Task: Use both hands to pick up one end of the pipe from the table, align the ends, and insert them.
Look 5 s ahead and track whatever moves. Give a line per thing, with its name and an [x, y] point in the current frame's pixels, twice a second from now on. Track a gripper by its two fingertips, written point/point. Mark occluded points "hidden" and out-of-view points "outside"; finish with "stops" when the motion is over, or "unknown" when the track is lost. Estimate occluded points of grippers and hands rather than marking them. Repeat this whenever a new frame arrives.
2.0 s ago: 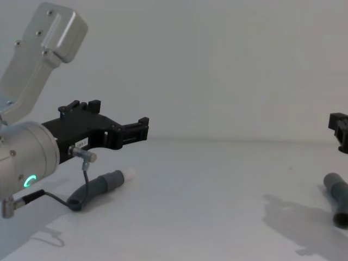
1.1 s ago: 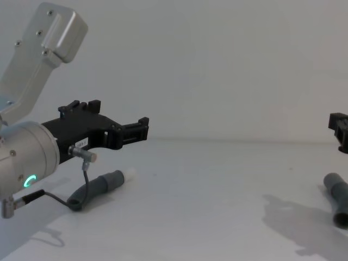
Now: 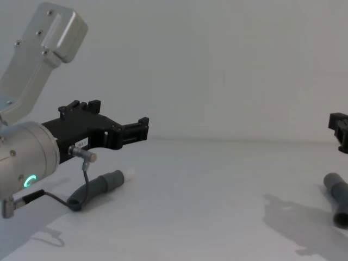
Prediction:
left gripper: [146, 129]/[96, 108] [146, 130]/[97, 109] [140, 141]/[94, 124] [132, 154]/[90, 139] [125, 166]/[86, 154] [120, 177]/[84, 165] [118, 181]/[85, 169] [118, 182]/[86, 171] stops

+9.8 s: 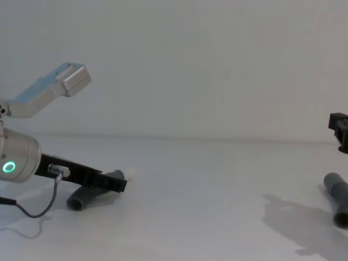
left gripper: [124, 186]/[91, 176] [126, 191]/[94, 182] [124, 191]/[96, 182] [122, 190]/[98, 183] [120, 190]/[100, 184] [119, 189]/[102, 185] [116, 189]/[104, 185] stops
right gripper: [331, 122]/[336, 120] [331, 122]/[336, 120] [331, 122]/[336, 120] [331, 122]/[336, 120] [331, 122]/[336, 120] [323, 121]/[340, 119] [311, 122]/[346, 119] [310, 122]/[347, 120] [321, 133]/[347, 130] [331, 164]/[347, 160] [333, 188]/[347, 183]

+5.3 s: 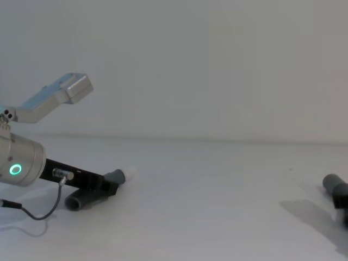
gray pipe with white connector: [100, 188] [100, 188] [100, 188] [100, 188] [100, 188] [100, 188] [100, 188] [100, 188] [100, 187] [102, 183] [111, 163]
gray corrugated pipe: [344, 199] [343, 200] [343, 200] [343, 199] [344, 199] [344, 199] [342, 199] [339, 200] [340, 198] [337, 191] [329, 172]
left gripper: [115, 189]/[105, 185] [115, 189]/[105, 185] [115, 189]/[105, 185] [115, 189]/[105, 185] [115, 189]/[105, 185] [115, 189]/[105, 185] [115, 189]/[105, 185] [115, 189]/[105, 185] [115, 189]/[106, 185] [117, 185]/[107, 180] [126, 168]/[116, 160]
right gripper: [335, 201]/[347, 196] [334, 193]/[347, 189] [336, 201]/[347, 195] [334, 199]/[347, 193] [331, 198]/[347, 192] [322, 197]/[347, 190] [322, 197]/[346, 190] [328, 198]/[343, 191] [333, 197]/[342, 191] [330, 191]/[340, 185] [322, 174]/[333, 167]

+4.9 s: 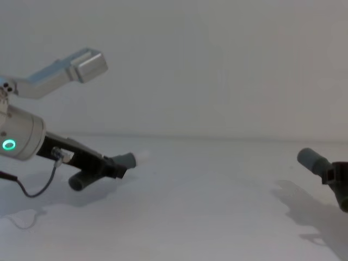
gray pipe with white connector: [108, 168] [122, 147] [135, 133] [147, 124] [158, 122] [167, 119] [174, 112] [180, 105] [185, 103] [189, 101] [190, 100]
gray corrugated pipe: [330, 176] [324, 162] [321, 155] [323, 151] [327, 146] [328, 140] [321, 143] [315, 145] [315, 144] [315, 142] [313, 141]
left gripper: [123, 172]/[113, 165] [136, 154]/[127, 144] [149, 141]/[140, 129] [159, 133]/[152, 120] [168, 132]/[163, 117] [176, 129]/[173, 113] [182, 123]/[180, 107] [189, 117]/[186, 100] [193, 114]/[191, 97] [197, 113]/[195, 95] [198, 112]/[196, 94]
right gripper: [323, 177]/[334, 170] [318, 165]/[328, 159] [317, 160]/[325, 154] [321, 158]/[327, 150] [326, 153]/[330, 145] [326, 148]/[330, 141] [321, 151]/[326, 142] [315, 154]/[321, 143] [316, 152]/[321, 141] [314, 150]/[319, 140] [312, 148]/[318, 138]

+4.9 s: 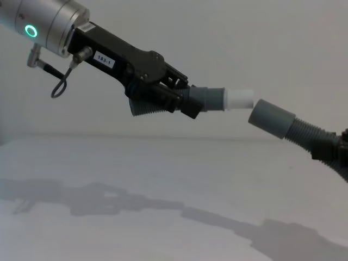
gray pipe with white connector: [190, 100] [189, 101] [189, 101] [190, 100] [187, 99] [185, 100] [186, 102] [188, 103] [190, 104] [187, 105] [181, 106]
gray corrugated pipe: [313, 142] [312, 137] [313, 133] [310, 137] [308, 142] [307, 141] [306, 138] [305, 135] [304, 133] [302, 133] [301, 132]
left gripper: [198, 111]/[196, 94] [197, 112]/[195, 95] [197, 112]/[195, 95] [197, 111]/[196, 94] [195, 110]/[193, 93] [193, 111]/[191, 94] [193, 112]/[191, 96] [195, 114]/[193, 97] [197, 115]/[195, 98] [194, 117]/[193, 100] [187, 118]/[187, 101]
right gripper: [312, 149]/[318, 139] [311, 145]/[317, 135] [312, 140]/[318, 130] [310, 144]/[316, 134] [307, 148]/[313, 138] [306, 147]/[312, 138] [305, 143]/[312, 134] [305, 139]/[311, 131] [303, 138]/[310, 130] stops

